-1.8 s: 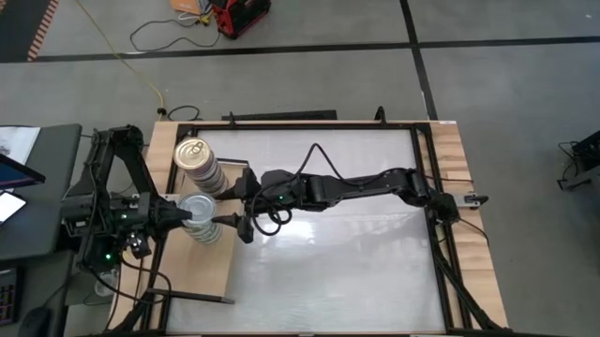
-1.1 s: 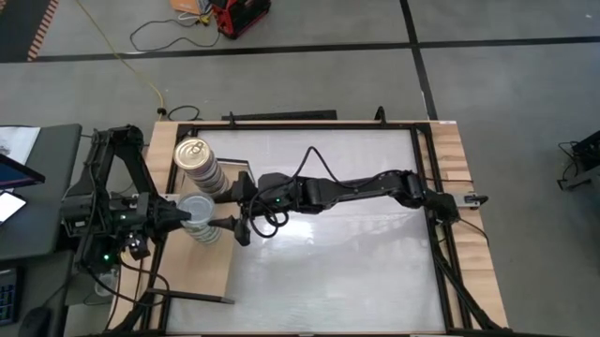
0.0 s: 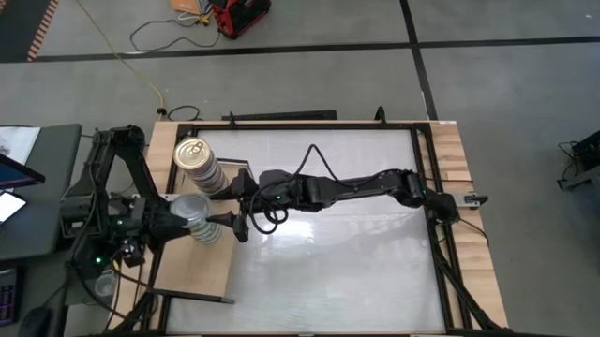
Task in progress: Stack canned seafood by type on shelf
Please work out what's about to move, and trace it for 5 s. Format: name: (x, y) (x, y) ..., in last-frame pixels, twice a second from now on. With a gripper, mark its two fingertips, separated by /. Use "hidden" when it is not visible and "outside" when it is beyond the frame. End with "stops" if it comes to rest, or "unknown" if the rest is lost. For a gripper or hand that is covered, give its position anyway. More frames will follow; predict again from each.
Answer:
robot's left gripper: (189, 224)/(191, 232) (188, 226)/(190, 235) (188, 226)/(190, 235) (188, 229)/(190, 239) (187, 231)/(188, 244) (175, 227)/(168, 249) (143, 240)/(121, 259) (155, 235)/(137, 255) (113, 236)/(87, 249) (129, 269)/(105, 280) (142, 281)/(119, 291)
robot's right gripper: (207, 219)/(210, 198) (207, 217)/(211, 196) (207, 213)/(211, 192) (207, 212)/(212, 192) (208, 212)/(213, 191) (244, 181)/(246, 155) (302, 170)/(302, 146) (344, 147)/(344, 128) (357, 157)/(353, 141) (379, 159)/(372, 147) (391, 158)/(383, 148)

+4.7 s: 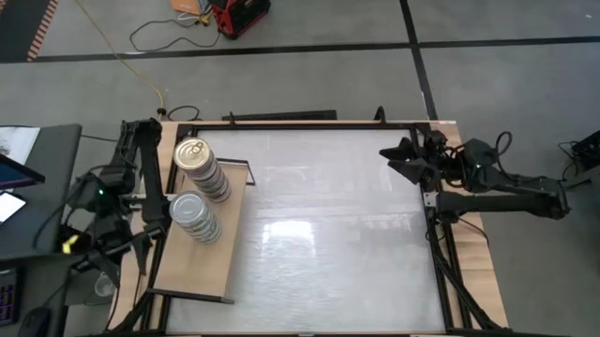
robot's left gripper: (140, 277)/(118, 288) (142, 281)/(118, 290) (143, 295)/(120, 304) (112, 307)/(89, 311) (106, 316)/(86, 315) (119, 312)/(101, 311) (128, 312)/(109, 312) stops
robot's right gripper: (385, 163)/(377, 151) (391, 159)/(383, 150) (389, 172)/(380, 161) (416, 207)/(401, 188) (431, 236)/(416, 216) (422, 248)/(406, 229) (419, 253)/(403, 236) stops

